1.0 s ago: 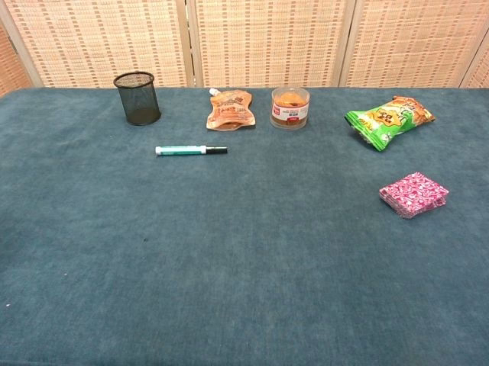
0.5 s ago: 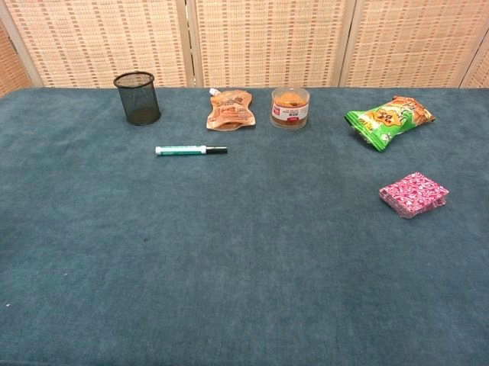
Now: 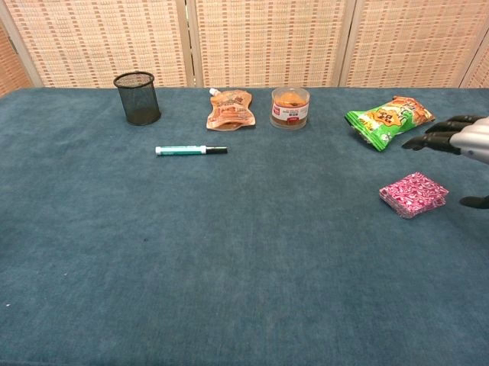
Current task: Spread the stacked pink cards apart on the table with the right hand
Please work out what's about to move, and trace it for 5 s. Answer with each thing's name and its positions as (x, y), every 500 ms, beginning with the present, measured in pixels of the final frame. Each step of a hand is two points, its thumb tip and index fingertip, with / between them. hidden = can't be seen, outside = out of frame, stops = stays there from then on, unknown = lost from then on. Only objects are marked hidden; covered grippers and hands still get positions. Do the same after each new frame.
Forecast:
pink patterned card packet: (414, 192) (414, 192) (413, 192) (413, 193) (412, 193) (411, 192) (408, 188) (406, 182) (371, 195) (347, 226) (344, 226)
right robot hand: (461, 201)/(403, 146) (434, 212)/(384, 171) (427, 206)/(389, 176) (427, 208)/(391, 181) (425, 207)/(393, 182) (423, 207)/(392, 181) (421, 202)/(390, 176) (419, 196)/(388, 169) (386, 209)/(353, 181) (363, 238)/(319, 204) (388, 221)/(329, 171)

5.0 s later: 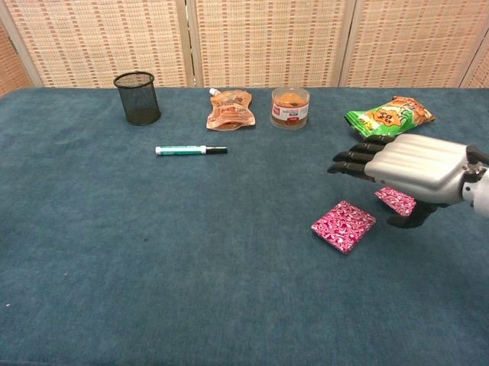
pink patterned card packet: (411, 196) (411, 196) (411, 196) (411, 196) (412, 197) (410, 196) (408, 192) (407, 189) (428, 240) (429, 267) (428, 267)
right robot hand: (388, 221)/(329, 171) (438, 198)/(380, 154) (431, 206)/(384, 174) (427, 208)/(390, 183) (428, 209)/(394, 185) (425, 208)/(392, 183) (423, 203)/(391, 179) (423, 201)/(389, 177) (450, 249)/(404, 223) (454, 274)/(399, 240) (461, 264)/(380, 210)

